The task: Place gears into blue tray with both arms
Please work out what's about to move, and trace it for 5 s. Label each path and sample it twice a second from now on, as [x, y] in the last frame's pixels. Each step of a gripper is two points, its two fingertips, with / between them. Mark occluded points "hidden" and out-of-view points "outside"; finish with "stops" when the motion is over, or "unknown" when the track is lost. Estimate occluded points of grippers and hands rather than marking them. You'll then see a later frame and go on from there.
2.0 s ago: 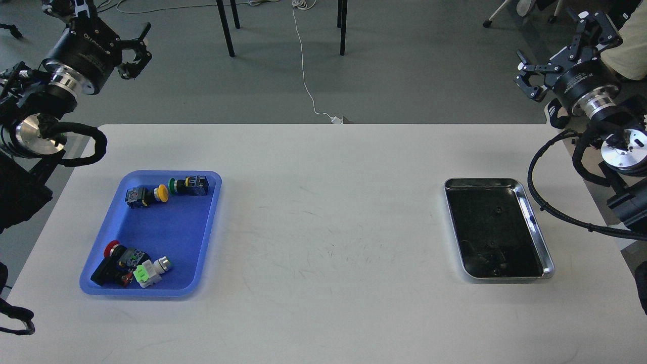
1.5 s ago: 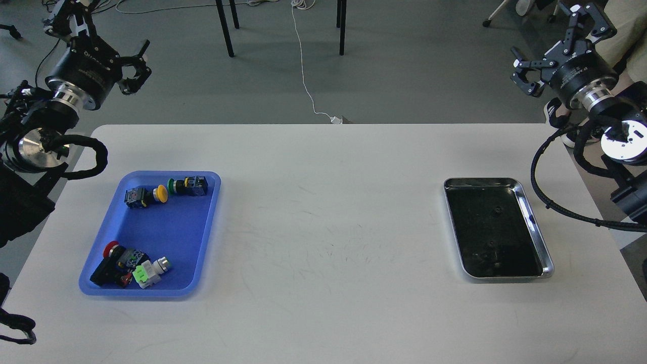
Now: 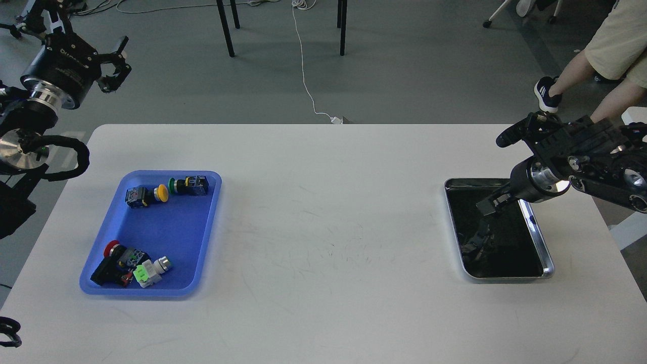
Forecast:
small black gear: [497, 211] [497, 211] [497, 211] [497, 211] [490, 193] [410, 205] [302, 237] [312, 238] [311, 244] stops
robot's left gripper: outside/[124, 34] outside/[125, 40] outside/[122, 42] outside/[120, 41] outside/[111, 39] outside/[111, 39] outside/[113, 41] outside/[111, 43] outside/[110, 41] outside/[146, 31] [321, 39]/[310, 74]
robot's right gripper: [482, 211]/[506, 196] [490, 220]/[510, 209] [498, 214]/[506, 210] [500, 218]/[506, 215] [492, 200]/[496, 198] [400, 196]/[404, 194] [302, 241]/[306, 239] [311, 247]/[325, 242] [284, 228]/[313, 220] [370, 58]/[385, 89] [528, 35]/[502, 81]

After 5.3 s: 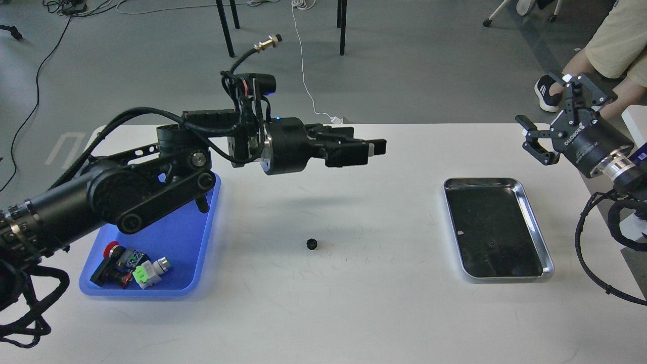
small black gear: [312, 244] hidden [312, 244] [312, 244] [312, 244] [254, 233] [190, 222] [146, 221] stops
robot's left gripper: [384, 145]/[355, 136] [353, 253]/[340, 224] [325, 248]/[316, 231] [314, 252]/[307, 241] [318, 251]/[311, 239] [316, 247]/[314, 242] [236, 193]/[232, 189] [156, 224]/[151, 221] [158, 228]/[136, 214] [160, 81]/[140, 102] outside/[165, 21]
robot's right gripper: [548, 76]/[517, 117] [563, 127]/[528, 161] [563, 125]/[528, 160] [566, 121]/[529, 156] [567, 120]/[531, 155] [570, 115]/[533, 149] [577, 108]/[538, 143] [577, 106]/[537, 141] [580, 105]/[540, 140] [597, 84]/[556, 123] [505, 51]/[504, 91]

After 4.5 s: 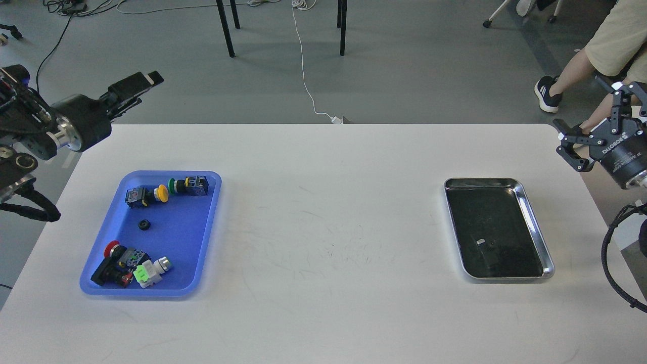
small black gear: [491, 244] [491, 244] [491, 244] hidden hidden hidden hidden hidden hidden hidden [325, 250]
robot's left gripper: [161, 64]/[147, 91] outside/[165, 24] outside/[155, 34] outside/[168, 36] outside/[167, 40] outside/[164, 40] outside/[163, 40] outside/[164, 42] outside/[160, 43] outside/[158, 43] outside/[149, 40]
robot's right gripper: [596, 77]/[555, 117] [482, 57]/[487, 94] [458, 168]/[490, 161] [481, 225]/[507, 205] [482, 253]/[501, 237] [483, 255]/[491, 248] [482, 241]/[486, 237] [409, 219]/[413, 215] [330, 255]/[334, 251] [318, 261]/[332, 250] [312, 213]/[339, 203]

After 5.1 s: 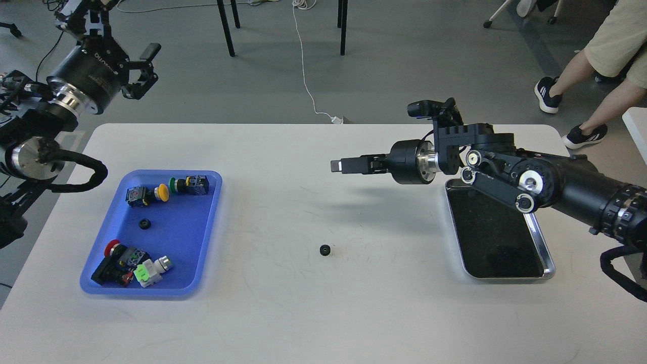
small black gear: [325, 250] [325, 250] hidden hidden [325, 250] [320, 243] [310, 230] [274, 212] [209, 218] [172, 223] [172, 223]
robot's left gripper: outside/[155, 41] [296, 73]/[281, 97] [353, 228]/[335, 197] [331, 249]/[320, 228] [330, 258]/[319, 239] [331, 257]/[323, 244] [331, 252]/[329, 248] [268, 213]/[265, 208] [178, 219]/[174, 214] [187, 235]/[167, 217] [158, 106]/[133, 118]
robot's right gripper: [327, 180]/[354, 177] [445, 103]/[452, 134] [537, 117]/[518, 156] [542, 115]/[519, 154] [545, 109]/[521, 149] [550, 102]/[525, 142] [552, 101]/[526, 141] [561, 95]/[534, 135] [570, 93]/[542, 134] [573, 93]/[545, 134] [595, 63]/[558, 104]

